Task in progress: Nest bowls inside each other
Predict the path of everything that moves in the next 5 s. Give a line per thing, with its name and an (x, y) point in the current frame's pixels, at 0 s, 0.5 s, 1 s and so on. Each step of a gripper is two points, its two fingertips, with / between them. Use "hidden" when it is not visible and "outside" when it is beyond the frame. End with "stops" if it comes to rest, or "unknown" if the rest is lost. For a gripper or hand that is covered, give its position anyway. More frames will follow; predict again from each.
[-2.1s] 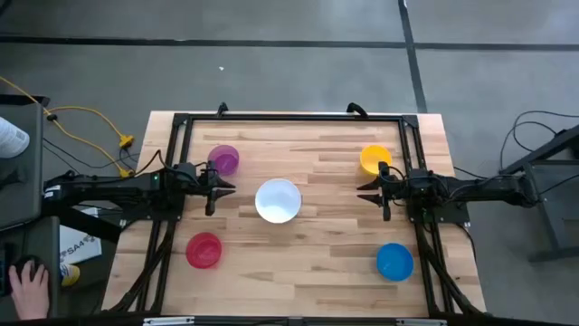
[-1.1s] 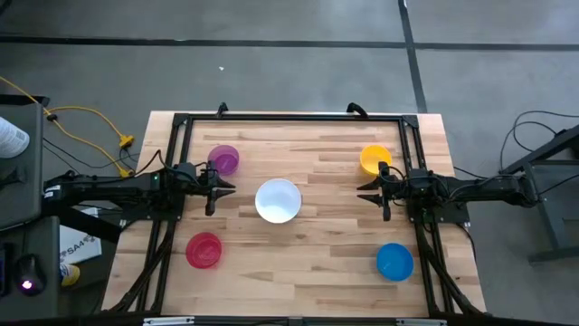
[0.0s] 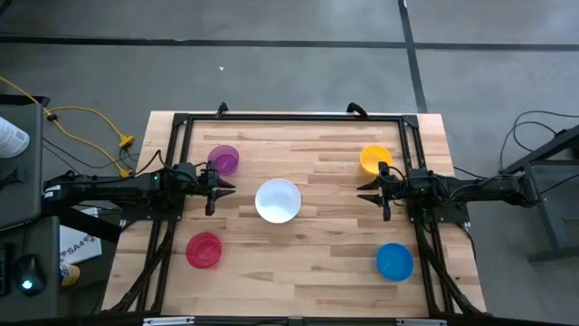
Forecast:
robot's left gripper: (235, 188)/(235, 191) (237, 180)/(237, 184) (237, 171)/(238, 175) (237, 166)/(238, 170) (231, 170)/(232, 173) (224, 162)/(226, 165) (221, 160)/(223, 163) (224, 167)/(225, 170) (224, 169)/(225, 173) stops

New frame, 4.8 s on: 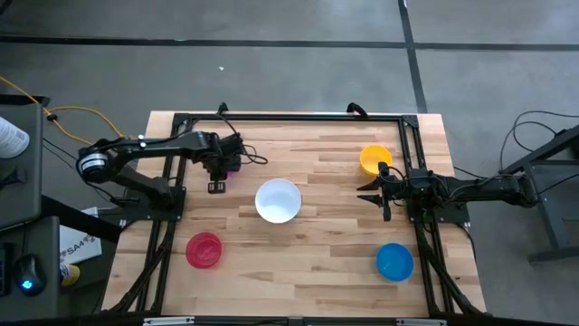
purple bowl: (223, 160) (225, 161) (226, 161) (227, 160) (229, 159) (230, 158) (241, 163) (252, 168) (268, 181) (278, 191) (282, 195)
robot's left gripper: (225, 171)/(225, 174) (228, 170)/(228, 174) (228, 169)/(228, 173) (229, 171)/(229, 171) (227, 169)/(227, 169) (233, 170)/(233, 170) (236, 170)/(236, 170) (243, 180)/(243, 180) (259, 193)/(259, 193) (266, 203)/(266, 203) (269, 206)/(269, 206)

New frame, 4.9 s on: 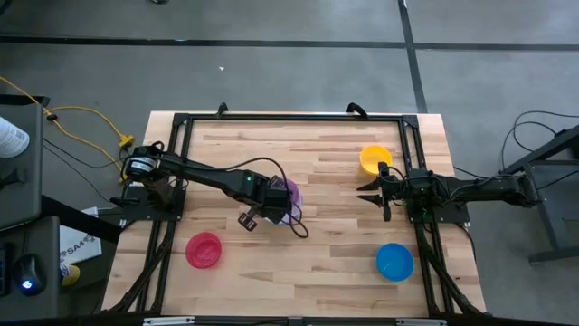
robot's left gripper: (270, 205)/(270, 205) (269, 208)/(269, 208) (268, 211)/(267, 212) (270, 210)/(268, 211) (261, 200)/(260, 201) (247, 199)/(247, 200) (231, 201)/(231, 203) (216, 221)/(216, 223) (213, 232)/(212, 234) stops

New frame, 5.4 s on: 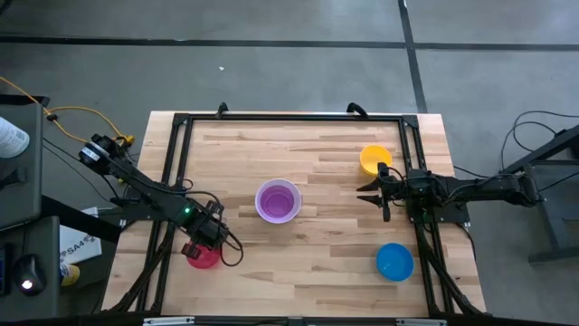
red bowl: (204, 250) (203, 252) (202, 253) (207, 249) (219, 238) (234, 224) (249, 210) (261, 199) (269, 197) (273, 199) (275, 202)
robot's left gripper: (215, 231)/(212, 237) (215, 233)/(213, 235) (212, 236)/(212, 236) (215, 234)/(215, 234) (232, 215)/(232, 215) (243, 203)/(243, 203) (259, 193)/(259, 193) (268, 179)/(268, 179) (273, 180)/(273, 180) (279, 181)/(279, 181) (278, 185)/(278, 185)

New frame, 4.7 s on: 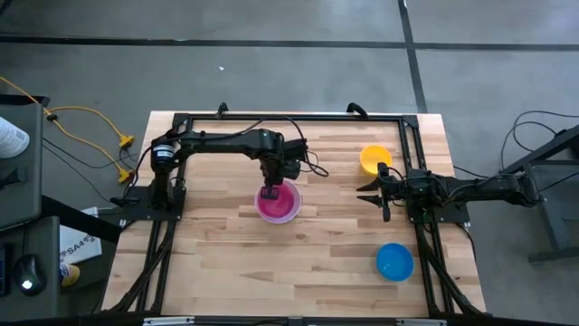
robot's left gripper: (278, 182)/(278, 182) (279, 185)/(279, 186) (280, 183)/(279, 187) (272, 176)/(271, 180) (258, 181)/(257, 185) (251, 189)/(251, 193) (250, 198)/(250, 202) (248, 197)/(247, 201) (245, 197)/(244, 201) (243, 198)/(243, 202) (236, 193)/(236, 197)

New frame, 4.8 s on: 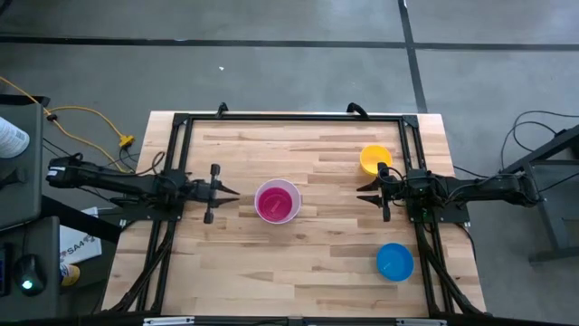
robot's right gripper: (356, 196)/(356, 191) (356, 196)/(356, 191) (356, 196)/(356, 191) (356, 196)/(356, 191) (356, 196)/(356, 191) (356, 196)/(356, 191) (356, 192)/(356, 186) (356, 176)/(357, 171) (350, 165)/(351, 160) (355, 155)/(358, 150) (360, 158)/(363, 153)

